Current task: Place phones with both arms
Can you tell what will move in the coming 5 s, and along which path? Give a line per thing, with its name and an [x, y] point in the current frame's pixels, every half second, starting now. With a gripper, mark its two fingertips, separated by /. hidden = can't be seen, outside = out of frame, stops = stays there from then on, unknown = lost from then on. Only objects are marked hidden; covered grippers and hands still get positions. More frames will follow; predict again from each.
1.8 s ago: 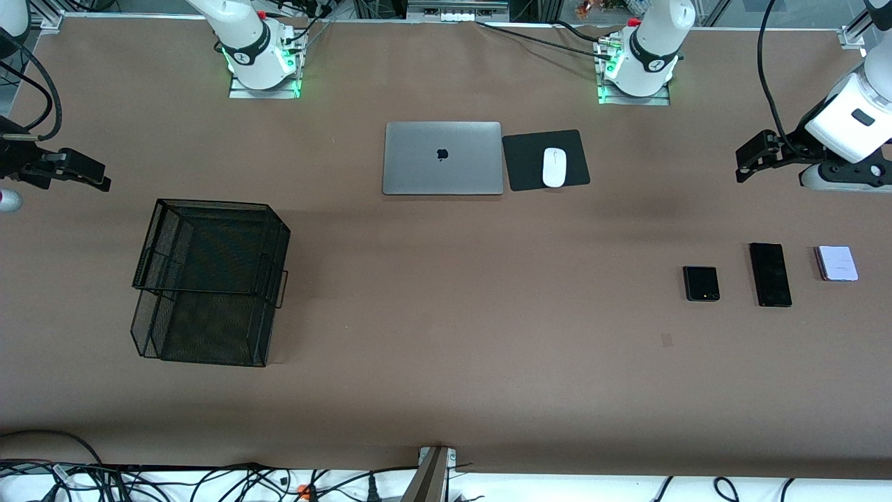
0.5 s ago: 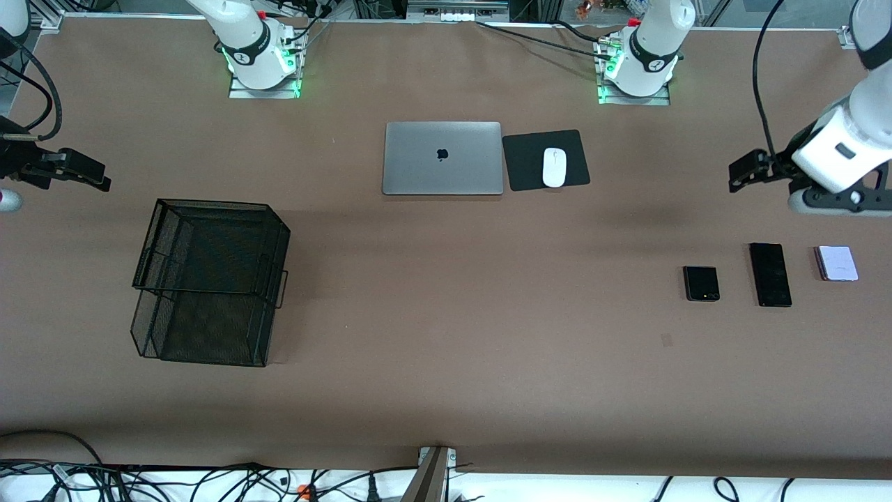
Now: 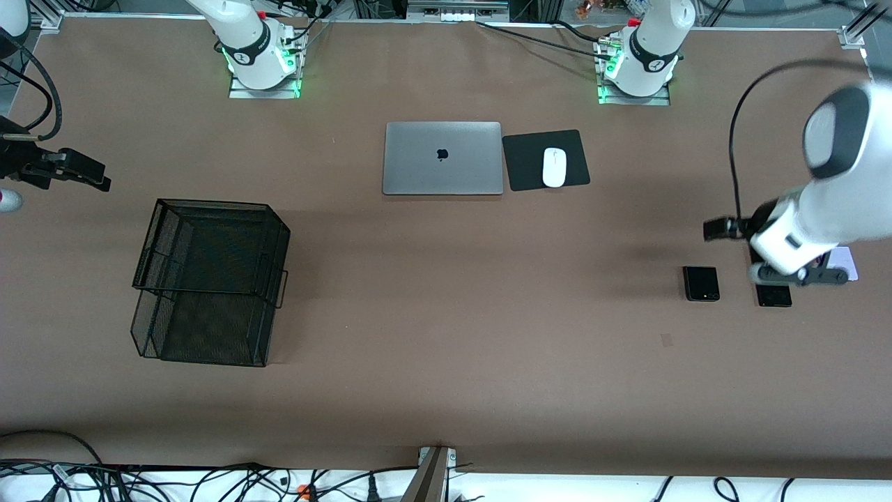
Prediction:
small black folded phone: [701, 283] [701, 283] [701, 283] [701, 283] [701, 283] [691, 287] [613, 286] [486, 264] [440, 255] stops
robot's left gripper: [707, 236]/[755, 238] [690, 286]/[729, 287] [693, 285]/[729, 285] [687, 283]/[723, 284] [681, 280]/[715, 281] [674, 283]/[703, 285] [599, 284]/[628, 292] [460, 257]/[488, 266] [423, 250]/[455, 257] [511, 257]/[550, 258] [662, 260]/[709, 254]
robot's right gripper: [51, 184]/[106, 187] [50, 184]/[105, 187] [50, 184]/[105, 186] [50, 184]/[105, 186] [50, 184]/[105, 186] [50, 184]/[105, 186] [50, 184]/[105, 186] [49, 184]/[104, 187] [51, 184]/[106, 187] [92, 200]/[146, 199] [284, 223]/[330, 229]

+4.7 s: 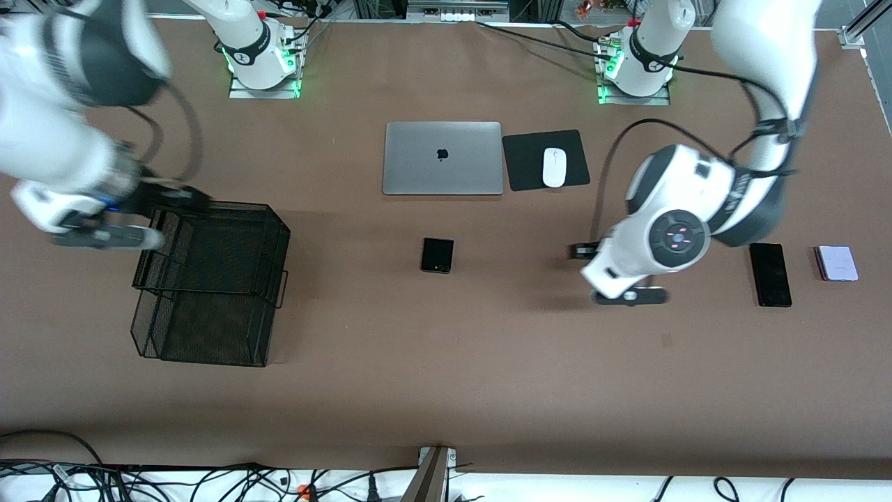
small black folded phone: [438, 255] [438, 255] [438, 255] [436, 255] [415, 252] [394, 250] [319, 249] [178, 254] [177, 262] stops
long black smartphone: [769, 275] [769, 275] [769, 275] [769, 275] [768, 275] [766, 275] [744, 276] [575, 262] [481, 252] [436, 247] [436, 247]
robot's left gripper: [579, 252]/[622, 252] [705, 263]/[753, 255] [769, 274]/[814, 273] [755, 274]/[793, 274] [747, 274]/[783, 274] [750, 273]/[779, 275] [739, 270]/[771, 278] [568, 255]/[598, 268] [435, 245]/[463, 252] [428, 246]/[462, 252] [532, 234]/[575, 238]
robot's right gripper: [153, 214]/[204, 215] [349, 220]/[393, 227] [416, 235]/[454, 243] [417, 250]/[452, 256] [417, 254]/[452, 259] [417, 256]/[446, 259] [303, 236]/[341, 239] [161, 253]/[200, 250] [163, 268]/[196, 266] [161, 268]/[194, 267] [149, 264]/[193, 265]

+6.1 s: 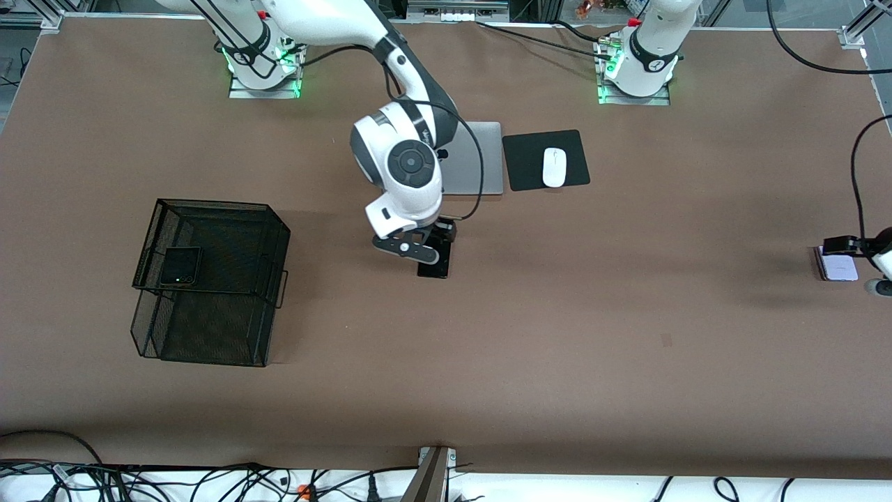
long black smartphone: [436, 247] [436, 247] [436, 247] [422, 245] [383, 239] [344, 234] [299, 237] [250, 245] [235, 253] stops
lavender folded phone: [836, 264] [836, 264] [836, 264] [838, 265] [844, 270] [850, 274] [824, 281] [774, 290] [617, 285] [489, 271] [431, 255]
robot's left gripper: [825, 250]/[874, 256] [825, 246]/[865, 254] [817, 250]/[853, 256] [820, 254]/[856, 260] [820, 257]/[851, 262] [821, 263]/[852, 270] [847, 263]/[884, 274] [791, 274]/[828, 288] [611, 268]/[644, 281] [464, 263]/[495, 268] [411, 248]/[445, 247]
robot's right gripper: [401, 229]/[438, 240] [416, 239]/[451, 249] [415, 245]/[449, 254] [418, 245]/[451, 253] [421, 245]/[450, 251] [375, 234]/[408, 239] [220, 233]/[259, 234] [212, 248]/[247, 248] [202, 253]/[243, 254] [193, 249]/[238, 249] [201, 241]/[248, 242]

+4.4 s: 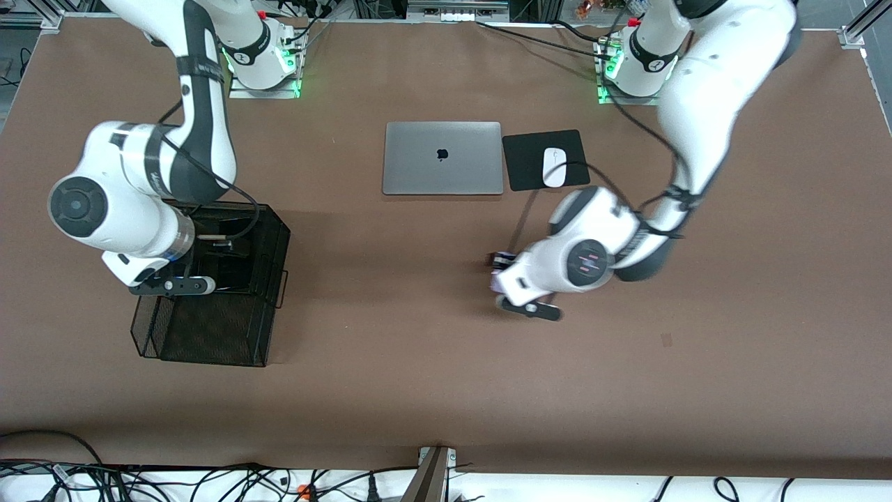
lavender folded phone: [505, 275] [433, 256] [431, 255] [431, 255] [431, 255] [431, 255] [431, 255] [415, 251] [337, 267] [214, 304] [192, 325]
robot's left gripper: [490, 263]/[521, 270] [412, 247]/[445, 248] [489, 261]/[528, 256] [622, 240]/[672, 243] [722, 218]/[778, 220] [736, 188]/[791, 188] [736, 189]/[793, 190] [727, 187]/[784, 189] [729, 181]/[787, 183] stops
robot's right gripper: [197, 253]/[241, 252] [198, 241]/[246, 242] [211, 242]/[258, 245] [337, 243]/[378, 250] [410, 242]/[446, 246] [408, 254]/[444, 257] [413, 257]/[444, 258] [409, 252]/[440, 254] [297, 248]/[336, 249] [173, 301]/[215, 297] [169, 332]/[206, 325]

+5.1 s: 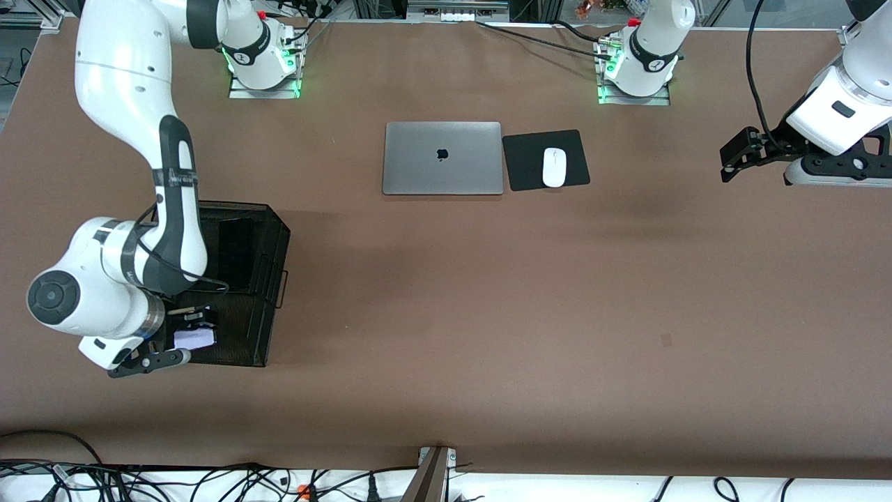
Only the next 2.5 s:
robot's right gripper: [175, 333]/[210, 326] [175, 337]/[216, 329] [122, 294]/[169, 285] [97, 225]/[149, 222] [53, 177]/[109, 179] [53, 166]/[109, 168]

